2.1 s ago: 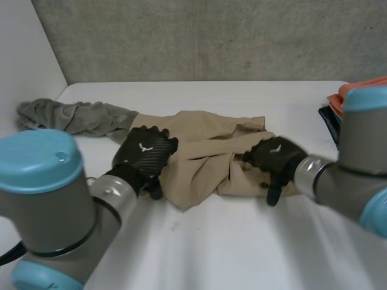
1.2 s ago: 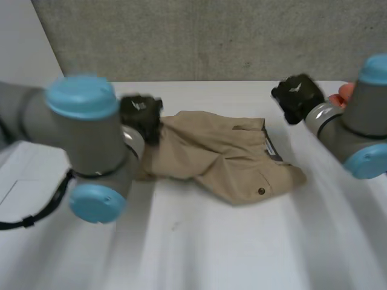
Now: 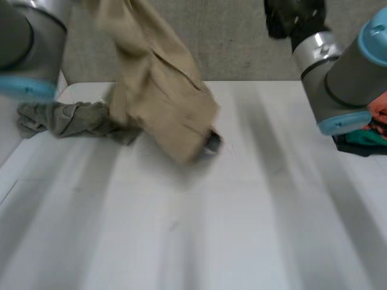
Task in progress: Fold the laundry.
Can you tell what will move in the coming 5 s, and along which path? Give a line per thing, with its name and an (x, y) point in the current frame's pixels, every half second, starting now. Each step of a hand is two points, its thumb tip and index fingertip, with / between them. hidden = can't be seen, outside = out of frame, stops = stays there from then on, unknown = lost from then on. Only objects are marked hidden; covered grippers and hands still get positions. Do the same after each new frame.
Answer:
khaki shorts: (158, 80) (105, 125) (131, 121) (179, 127) (212, 154) (212, 167) (212, 152) (217, 137) (215, 136) (203, 106) (207, 135)
left robot hand: outside (102, 60)/(112, 41) (114, 47)/(125, 27) (125, 85)/(138, 68) (132, 147)/(145, 112) (136, 180)/(148, 137) (130, 169)/(140, 143) (119, 118)/(129, 106) (126, 121)/(135, 107) (129, 125)/(140, 111) (129, 169)/(142, 137)
right robot hand: (278, 36)/(269, 22) (241, 156)/(229, 112) (203, 148)/(205, 119) (218, 131)/(216, 113) (262, 141)/(241, 106) (265, 162)/(237, 128) (271, 151)/(245, 131) (284, 127)/(264, 108) (282, 131)/(266, 114) (271, 128)/(258, 109) (279, 168)/(263, 142)

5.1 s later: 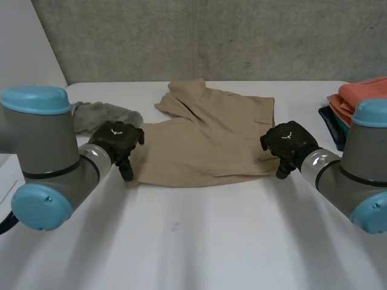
khaki shorts: (208, 140) (208, 140) (210, 149) (214, 195) (212, 192) (212, 190) (212, 188) (212, 185) (211, 181) (213, 178) (218, 175)
left robot hand: (129, 178)/(142, 143) (134, 183)/(143, 161) (127, 192)/(144, 164) (131, 223)/(166, 176) (158, 146)/(180, 123) (168, 145)/(186, 127) (178, 143)/(191, 132) (163, 156)/(180, 133) (142, 172)/(164, 133) (131, 192)/(151, 152) (134, 213)/(146, 191)
right robot hand: (281, 176)/(264, 149) (276, 180)/(260, 156) (286, 188)/(267, 168) (302, 233)/(281, 221) (284, 215)/(270, 202) (287, 214)/(273, 200) (290, 213)/(276, 198) (287, 202)/(275, 187) (284, 189)/(273, 174) (285, 181)/(275, 166) (292, 181)/(281, 165)

